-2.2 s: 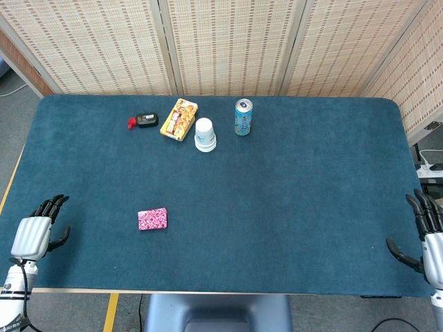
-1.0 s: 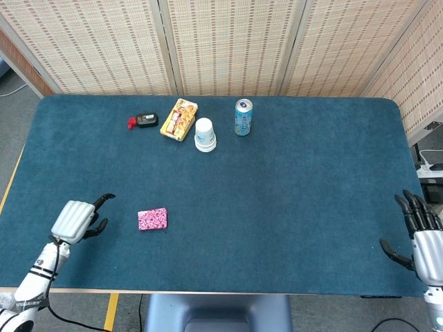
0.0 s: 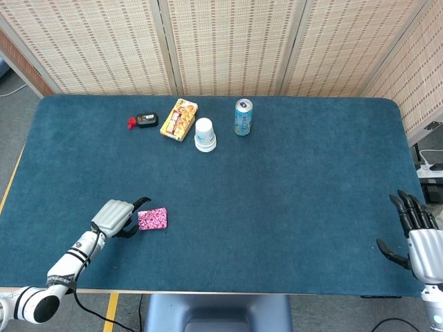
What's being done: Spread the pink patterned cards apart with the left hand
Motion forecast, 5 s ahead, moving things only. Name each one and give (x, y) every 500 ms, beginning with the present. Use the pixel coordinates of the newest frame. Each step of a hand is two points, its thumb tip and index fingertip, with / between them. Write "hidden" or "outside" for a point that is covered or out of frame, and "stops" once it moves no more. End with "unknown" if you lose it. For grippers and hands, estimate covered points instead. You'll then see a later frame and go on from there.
pink patterned cards: (152, 219) (152, 219) (152, 219) (152, 219) (152, 219) (153, 221) (153, 221) (152, 221) (150, 220) (136, 217) (116, 213)
left robot hand: (138, 226)/(150, 200) (143, 229)/(153, 203) (146, 230)/(154, 202) (148, 230)/(155, 204) (150, 230)/(156, 206) (151, 231)/(156, 209) (151, 232)/(155, 203) (151, 232)/(156, 212) (147, 231)/(153, 210) (133, 229)/(139, 206) (112, 224)/(118, 202)

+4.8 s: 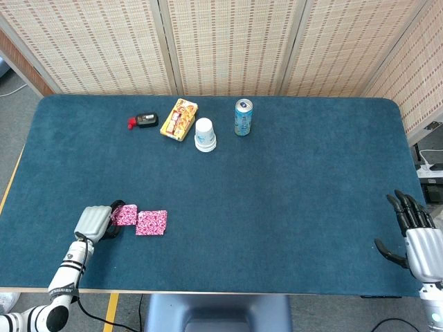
pink patterned cards: (123, 215) (107, 210) (109, 208) stops
left robot hand: (119, 226)/(125, 204) (102, 221)/(107, 200) (104, 219)/(109, 198) (100, 220)/(104, 190) (118, 233)/(125, 199) (142, 237)/(148, 206) (147, 237)/(153, 207) (153, 237)/(158, 205) (155, 235)/(159, 205) (153, 233)/(158, 209) (153, 233)/(157, 210)

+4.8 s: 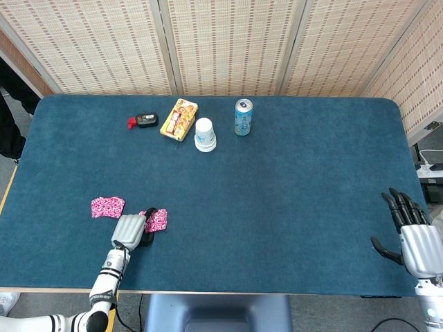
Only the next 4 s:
pink patterned cards: (153, 221) (152, 221) (153, 222) (152, 221) (127, 222) (110, 230) (100, 233) (97, 232) (96, 231)
left robot hand: (153, 232)/(157, 210) (153, 233)/(158, 209) (153, 234)/(157, 212) (151, 232)/(156, 211) (127, 234)/(133, 210) (110, 242)/(116, 218) (101, 243)/(106, 221) (100, 244)/(105, 216) (101, 245)/(106, 212)

